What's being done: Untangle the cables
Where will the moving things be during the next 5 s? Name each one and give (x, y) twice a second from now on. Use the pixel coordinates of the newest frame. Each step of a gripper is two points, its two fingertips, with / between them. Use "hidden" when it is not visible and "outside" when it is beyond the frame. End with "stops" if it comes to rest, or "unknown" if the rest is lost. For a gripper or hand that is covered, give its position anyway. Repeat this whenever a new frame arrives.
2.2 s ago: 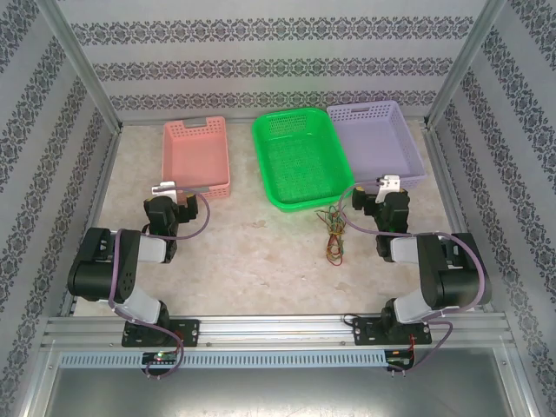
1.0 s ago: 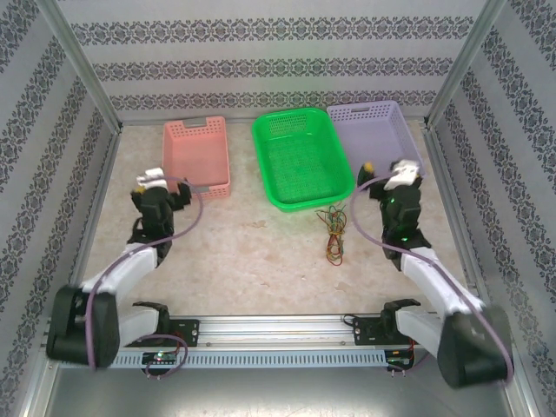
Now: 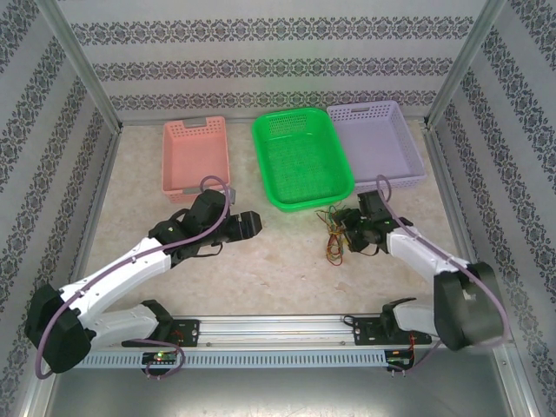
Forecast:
tangled multicolored cable bundle: (334, 233) (335, 234) (314, 233) (288, 232) (268, 231) (259, 229) (260, 235) (270, 235) (280, 235) stops
red cable: (334, 236) (335, 238) (314, 236) (286, 233) (267, 232) (258, 232) (258, 236) (269, 236) (278, 236) stops
yellow cable: (334, 232) (335, 233) (314, 233) (288, 231) (268, 230) (259, 228) (260, 234) (270, 233) (280, 233) (284, 235) (284, 235)
robot's left gripper: (238, 227)/(259, 223) (246, 229)/(266, 226) (263, 212)/(285, 202) (256, 228)/(257, 228) (243, 217)/(243, 217) (241, 218)/(241, 218) (244, 220)/(245, 220) (243, 196)/(250, 191) (268, 220)/(278, 218) (273, 223)/(282, 223) (279, 228)/(279, 228)
robot's right gripper: (336, 223)/(344, 239) (337, 234)/(337, 235) (299, 239)/(300, 239) (272, 237)/(273, 237) (280, 223)/(286, 224) (273, 237)/(288, 242) (263, 233)/(264, 233) (284, 228)/(285, 228) (282, 228)/(282, 228) (285, 229)/(286, 229) (287, 231)/(287, 231)

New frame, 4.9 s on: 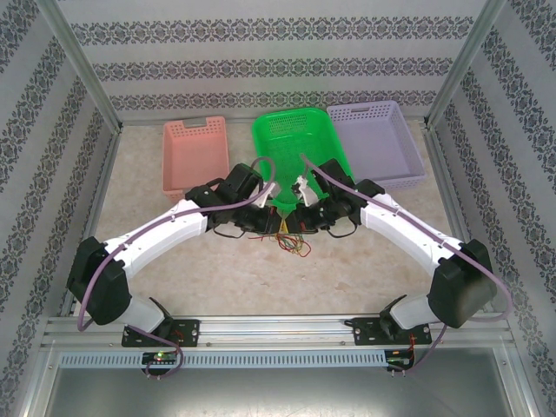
tangled multicolored cable bundle: (286, 237) (277, 229) (281, 233) (283, 236) (276, 238) (274, 238) (277, 237) (281, 236) (284, 232) (291, 232) (283, 235)
red cable: (283, 238) (275, 229) (275, 231) (274, 233) (268, 236) (264, 236) (268, 235) (272, 233) (274, 228) (279, 225) (273, 229)
yellow cable: (286, 236) (277, 228) (281, 232) (284, 236) (278, 238) (275, 238) (279, 237) (282, 236) (285, 233) (292, 233) (284, 236)
robot's left gripper: (280, 228)/(280, 228) (253, 216)/(253, 216) (223, 223)/(223, 223) (224, 210)/(235, 202) (256, 222)/(271, 220) (257, 219)/(273, 222) (245, 226)/(256, 228) (254, 237)/(254, 237) (237, 217)/(237, 217) (201, 223)/(203, 222) (250, 224)/(259, 212)
robot's right gripper: (286, 230)/(286, 230) (283, 224)/(283, 224) (288, 236)/(289, 236) (292, 233)/(293, 233) (285, 235)/(286, 235) (283, 236)/(283, 235) (287, 234)/(288, 233) (288, 236)/(289, 235) (287, 225)/(288, 225) (302, 229)/(303, 229) (287, 232)/(288, 232)

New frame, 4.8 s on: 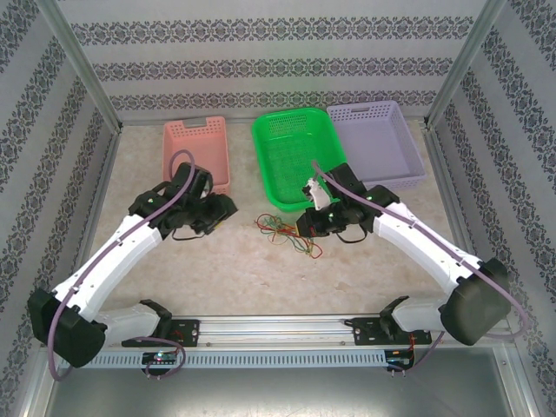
tangled multicolored cable bundle: (289, 234) (274, 237) (281, 223) (300, 231) (316, 240) (326, 245) stops
red cable: (278, 227) (266, 233) (243, 219) (206, 223) (225, 209) (244, 199) (252, 194) (258, 202) (265, 214) (267, 216) (271, 213)
yellow cable: (290, 235) (275, 237) (285, 224) (306, 232) (320, 239) (329, 245) stops
robot's left gripper: (223, 221)/(234, 212) (261, 238)/(268, 224) (223, 225)/(223, 225) (196, 229)/(196, 229) (217, 213)/(217, 213) (237, 204)/(237, 204) (246, 196)/(246, 196) (236, 197)/(246, 188) (246, 208)/(257, 204) (257, 215)/(258, 215) (240, 178)/(240, 178)
robot's right gripper: (298, 232)/(298, 232) (273, 233)/(274, 233) (288, 220)/(288, 221) (308, 224)/(309, 224) (323, 233)/(324, 233) (308, 207)/(319, 208) (258, 195)/(265, 200) (262, 193)/(263, 193) (270, 205)/(270, 205) (270, 211)/(270, 210) (286, 224)/(287, 224)

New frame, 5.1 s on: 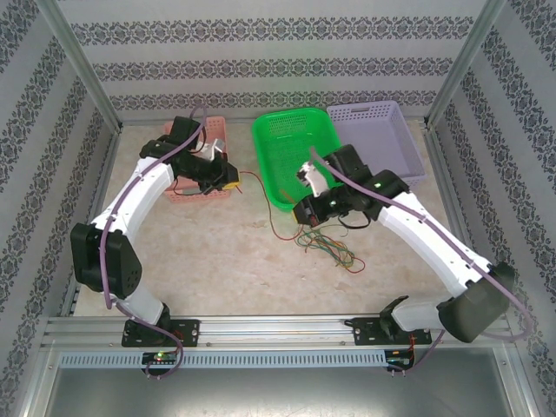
tangled multicolored cable bundle: (328, 246) (328, 246) (328, 246) (328, 246) (328, 246) (328, 246) (328, 246) (328, 246) (329, 245) (298, 247) (277, 249)
red cable: (272, 213) (320, 182) (321, 168) (312, 149) (323, 128) (308, 162) (302, 170) stops
yellow cable: (330, 246) (330, 246) (330, 246) (330, 246) (330, 246) (330, 246) (330, 246) (330, 246) (330, 246) (298, 246) (277, 246)
robot's left gripper: (240, 183)/(240, 182) (269, 245)/(269, 245) (286, 244)/(291, 246) (244, 194)/(265, 193) (226, 208)/(245, 203) (224, 216)/(241, 211) (217, 220)/(234, 213) (242, 233)/(255, 228) (257, 239)/(270, 235) (249, 234)/(265, 225) (248, 259)/(260, 241)
robot's right gripper: (294, 217)/(294, 217) (361, 128)/(361, 128) (345, 109)/(345, 109) (347, 89)/(347, 89) (352, 73)/(352, 73) (313, 119)/(314, 119) (307, 119)/(323, 124) (341, 211)/(355, 217) (342, 251)/(353, 258) (303, 240)/(304, 240) (282, 241)/(282, 241)

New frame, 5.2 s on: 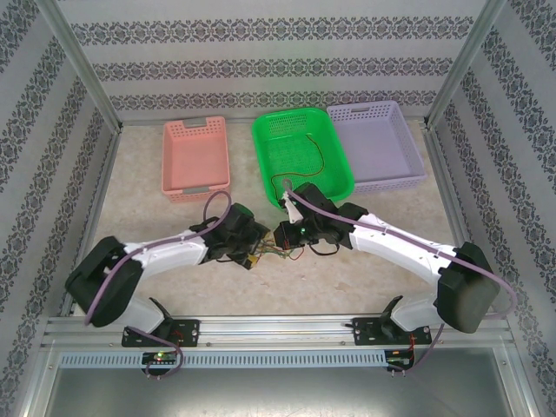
tangled multicolored cable bundle: (274, 249) (266, 244) (273, 249) (293, 261) (296, 259) (296, 259) (290, 259) (281, 257) (285, 250) (289, 243) (295, 238)
yellow cable: (274, 247) (274, 237) (284, 239) (300, 253) (304, 256) (304, 256) (305, 254) (305, 241) (304, 219) (304, 198) (297, 174)
robot's left gripper: (256, 257)/(267, 237) (251, 234)/(252, 232) (234, 241)/(236, 236) (206, 260)/(210, 255) (239, 258)/(250, 248) (271, 256)/(283, 247) (274, 256)/(281, 251) (235, 248)/(235, 248) (205, 247)/(205, 247) (208, 240)/(221, 226) (263, 235)/(269, 211)
robot's right gripper: (276, 241)/(277, 241) (303, 225)/(303, 226) (298, 231)/(298, 231) (308, 231)/(316, 233) (332, 241)/(345, 244) (321, 252)/(326, 252) (323, 248)/(323, 248) (352, 216)/(352, 216) (366, 196)/(366, 196) (330, 179)/(330, 179) (309, 157)/(309, 157)

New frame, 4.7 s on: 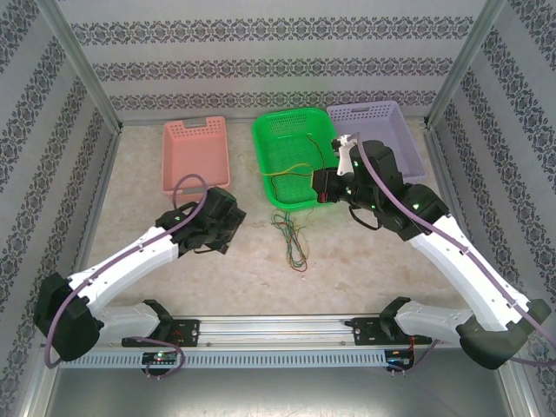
tangled multicolored cable bundle: (291, 240) (298, 237) (301, 237) (296, 243) (292, 249) (292, 252) (295, 251) (296, 251) (296, 251) (298, 251) (294, 249)
red cable: (302, 170) (302, 170) (302, 170) (302, 170) (302, 170) (303, 170) (305, 169) (300, 189) stops
yellow cable: (303, 189) (293, 163) (294, 160) (313, 190) (332, 220) (341, 230) (343, 226) (343, 226) (346, 230) (347, 232) (345, 227)
robot's left gripper: (230, 239)/(241, 219) (275, 231)/(279, 204) (289, 233)/(295, 205) (267, 248)/(275, 227) (276, 252)/(294, 237) (288, 242)/(308, 235) (284, 247)/(293, 245) (282, 229)/(296, 225) (249, 258)/(266, 249) (261, 259)/(273, 249) (268, 255)/(270, 253)
robot's right gripper: (314, 177)/(315, 177) (303, 145)/(303, 145) (298, 133)/(299, 133) (331, 181)/(331, 181) (372, 199)/(373, 200) (394, 193)/(394, 193) (399, 184)/(399, 185) (395, 179)/(396, 180) (397, 189)/(397, 189) (393, 192)/(393, 192) (392, 193)/(392, 193)

